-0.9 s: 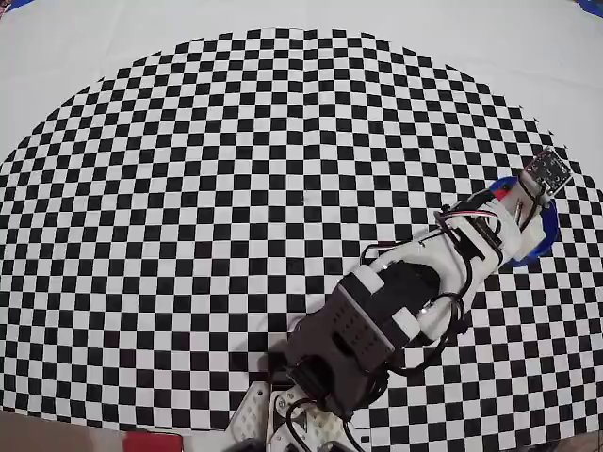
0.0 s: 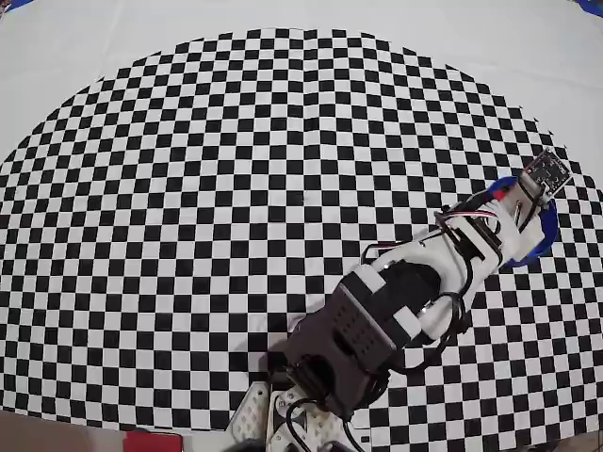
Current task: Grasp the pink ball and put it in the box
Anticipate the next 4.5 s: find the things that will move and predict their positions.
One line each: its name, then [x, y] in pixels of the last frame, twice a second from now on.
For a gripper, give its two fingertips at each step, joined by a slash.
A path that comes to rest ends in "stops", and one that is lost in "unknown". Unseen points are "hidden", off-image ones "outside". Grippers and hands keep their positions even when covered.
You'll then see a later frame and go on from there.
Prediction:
gripper: [565, 181]/[553, 170] [565, 181]/[553, 170] [565, 182]/[540, 157] [556, 112]/[534, 79] [426, 9]/[426, 9] [299, 91]/[299, 91] [289, 161]/[289, 160] [292, 191]/[292, 191] [292, 200]/[292, 200] [292, 200]/[292, 200]

